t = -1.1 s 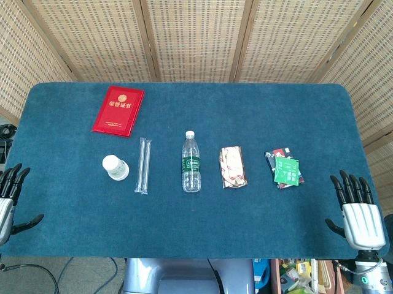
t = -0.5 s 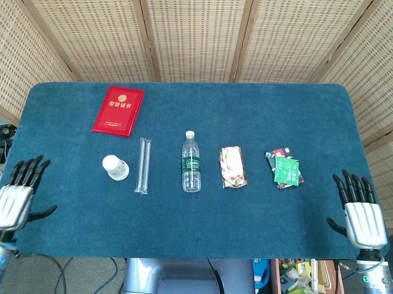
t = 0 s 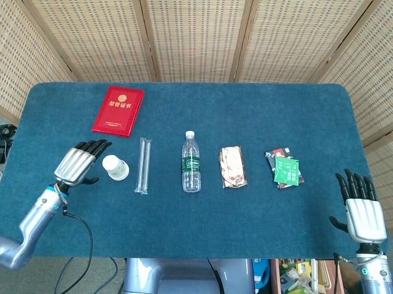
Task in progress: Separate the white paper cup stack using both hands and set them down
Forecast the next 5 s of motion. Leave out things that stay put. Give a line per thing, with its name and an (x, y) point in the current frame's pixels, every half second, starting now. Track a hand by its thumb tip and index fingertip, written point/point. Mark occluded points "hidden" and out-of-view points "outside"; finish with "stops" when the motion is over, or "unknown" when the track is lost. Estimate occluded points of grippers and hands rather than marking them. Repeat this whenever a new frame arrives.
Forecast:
white paper cup stack: (115, 167) (115, 167) (115, 167) (113, 161) (139, 153) (190, 155) (209, 159) (219, 163) (224, 164) stops
white paper cup with blue print: (117, 169) (117, 169) (117, 168) (117, 162) (145, 154) (196, 156) (214, 161) (225, 166) (229, 167) stops
left robot hand: (98, 179)/(111, 143) (109, 176)/(122, 149) (110, 175)/(116, 153) (109, 168)/(109, 149) (131, 160)/(128, 138) (181, 159)/(181, 140) (200, 162)/(199, 144) (212, 166)/(212, 147) (216, 169)/(216, 150) (218, 170)/(218, 151) (219, 171)/(219, 152)
right robot hand: (330, 217)/(336, 174) (333, 217)/(340, 173) (333, 216)/(341, 173) (329, 216)/(336, 173) (312, 196)/(305, 164) (277, 175)/(265, 154) (255, 173)/(241, 157) (242, 172)/(228, 159) (237, 174)/(222, 162) (237, 175)/(223, 163) (238, 176)/(224, 164)

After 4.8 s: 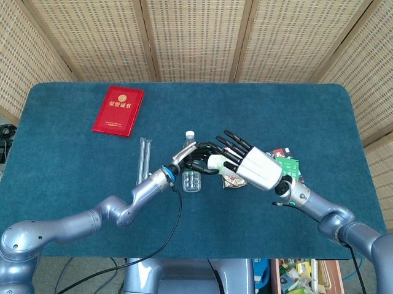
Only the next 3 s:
white paper cup stack: (225, 165) (223, 163) (209, 157) (168, 147) (131, 154) (123, 159) (126, 163)
white paper cup with blue print: (231, 167) (232, 166) (241, 166) (261, 168) (270, 172) (268, 179) (257, 202)
left robot hand: (219, 171)/(219, 153) (217, 170)/(217, 151) (204, 163)/(204, 145) (164, 153)/(163, 135) (125, 161)/(128, 140) (109, 166)/(114, 133) (91, 165)/(88, 122)
right robot hand: (238, 176)/(224, 164) (240, 176)/(227, 165) (250, 177)/(240, 166) (270, 179)/(264, 168) (272, 178)/(265, 169) (277, 177)/(263, 159) (301, 182)/(283, 149)

